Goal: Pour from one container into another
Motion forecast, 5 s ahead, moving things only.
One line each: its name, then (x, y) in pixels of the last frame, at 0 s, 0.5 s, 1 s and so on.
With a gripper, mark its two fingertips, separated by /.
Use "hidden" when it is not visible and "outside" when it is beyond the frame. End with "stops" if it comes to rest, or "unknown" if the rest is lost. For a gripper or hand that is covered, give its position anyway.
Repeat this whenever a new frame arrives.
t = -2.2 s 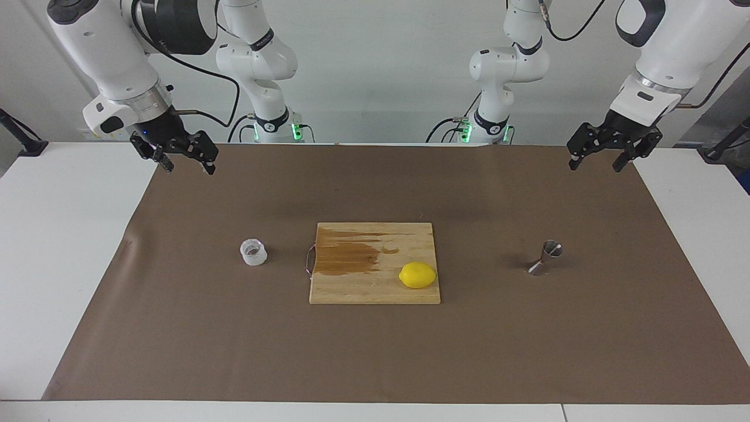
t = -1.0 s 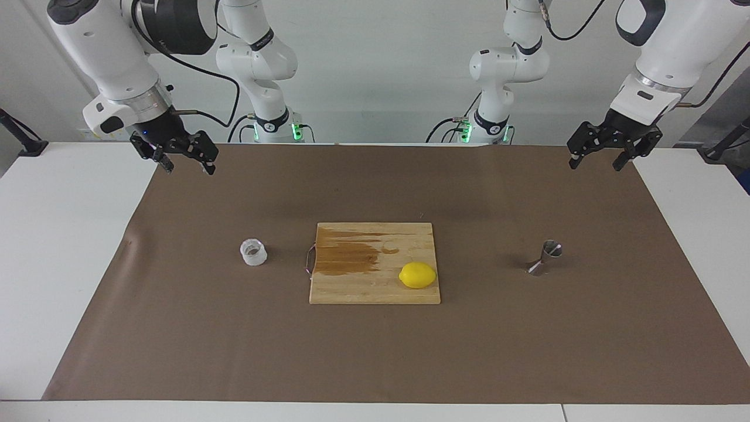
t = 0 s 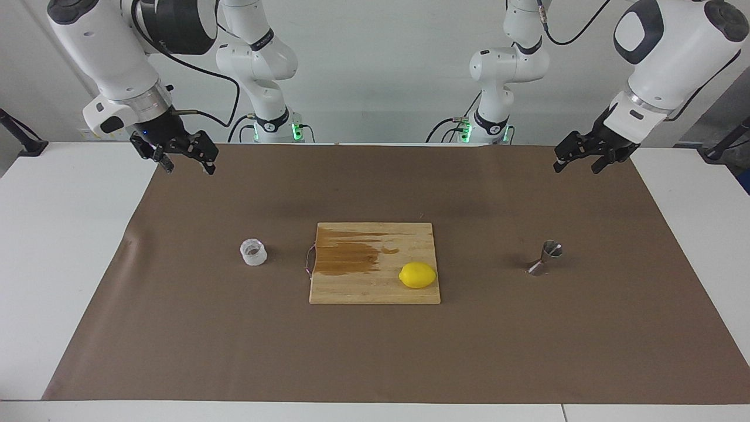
robot's left gripper: (559, 169)/(595, 170) (544, 207)/(565, 198) (541, 218)/(549, 199) (546, 235)/(548, 209) (552, 243)/(551, 216) (562, 257)/(559, 228) (562, 266)/(558, 236) (555, 267)/(551, 236) (551, 265)/(548, 235) stops

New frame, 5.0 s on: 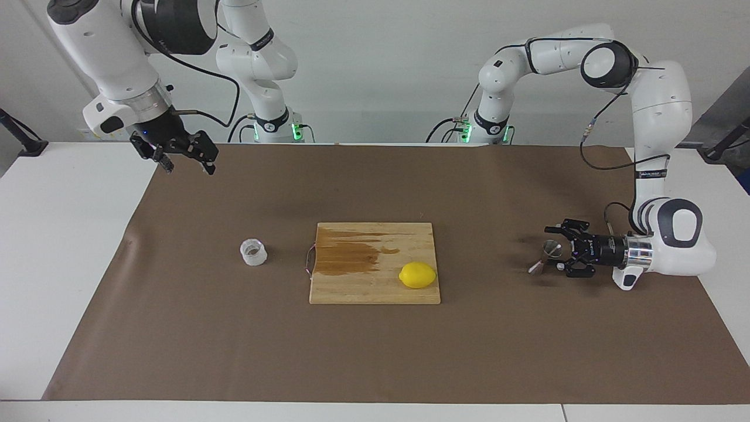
metal jigger: (545, 258) (545, 258) (545, 255) (544, 251) (542, 247) (540, 246) (505, 242) (465, 238) (405, 241) (354, 244) (333, 242)
robot's left gripper: (548, 262)/(546, 232) (549, 260)/(547, 231) (549, 260)/(547, 231) (545, 254)/(544, 236) (544, 252)/(543, 238) (543, 251)/(542, 237) (528, 244)/(528, 230) (466, 240)/(467, 225) (401, 246)/(402, 230) (349, 251)/(349, 236) (327, 249)/(327, 234)

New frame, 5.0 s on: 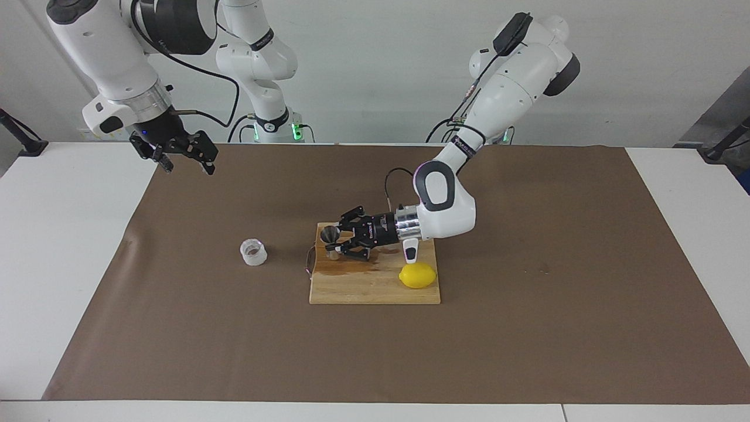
robot's left gripper: (327, 249)/(326, 234) (329, 250)/(328, 236) (332, 253)/(331, 239) (333, 255)/(331, 236) (337, 261)/(335, 230) (331, 252)/(331, 221) (341, 248)/(341, 216) (371, 247)/(374, 219) (409, 247)/(422, 230) (445, 238)/(471, 229) (491, 236)/(525, 235)
robot's right gripper: (172, 169)/(211, 171) (173, 169)/(212, 171) (184, 170)/(224, 170) (184, 170)/(224, 171) (186, 170)/(226, 170) (185, 178)/(226, 170) (177, 194)/(215, 173) (186, 210)/(211, 182) (199, 238)/(211, 209) (221, 256)/(233, 227) (247, 264)/(254, 236)

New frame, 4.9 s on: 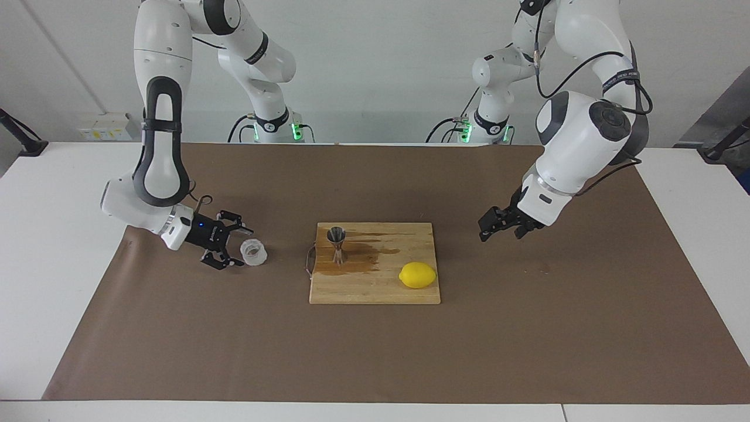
small clear cup: (253, 252) (253, 252) (254, 252) (259, 251) (267, 248) (287, 232) (303, 220) (312, 220) (316, 220) (321, 220) (323, 219)
robot's left gripper: (485, 238)/(517, 236) (515, 215)/(553, 212) (558, 202)/(599, 201) (565, 186)/(607, 185) (559, 180)/(599, 180) (560, 174)/(600, 174) (560, 173)/(600, 173) (559, 174)/(598, 173) (569, 174)/(608, 172) stops
robot's right gripper: (243, 263)/(252, 235) (252, 265)/(259, 237) (255, 267)/(261, 240) (262, 265)/(266, 250) (272, 264)/(275, 249) (294, 244)/(298, 227) (302, 235)/(308, 218) (310, 236)/(316, 220) stops

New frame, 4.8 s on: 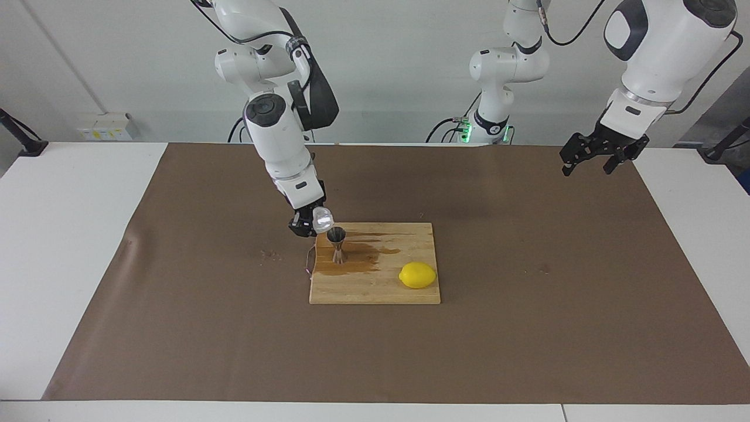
small clear cup: (323, 219) (321, 219) (321, 219) (322, 219) (324, 220) (312, 224) (296, 229) (279, 243) (268, 254) stops
robot's right gripper: (314, 235)/(321, 220) (312, 236)/(319, 221) (311, 235)/(318, 220) (312, 235)/(319, 220) (317, 237)/(322, 222) (314, 241)/(317, 225) (295, 247)/(297, 232) (270, 263)/(273, 248) (272, 269)/(275, 249) (252, 264)/(260, 235) (246, 247)/(266, 219)

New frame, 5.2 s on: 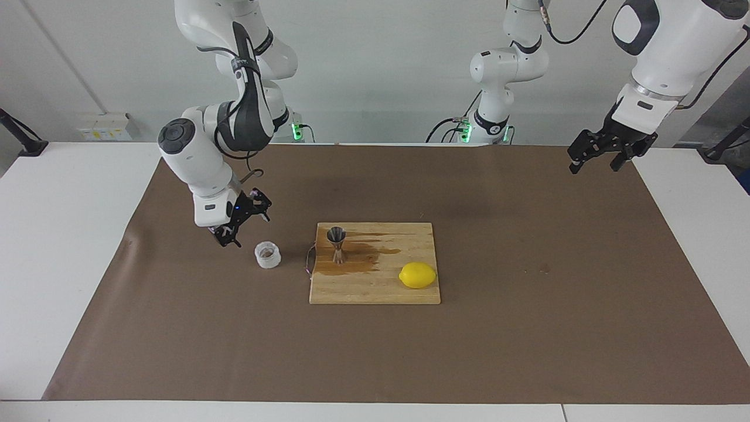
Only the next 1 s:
robot's right gripper: (240, 244)/(266, 221) (215, 221)/(252, 213) (184, 170)/(226, 167)

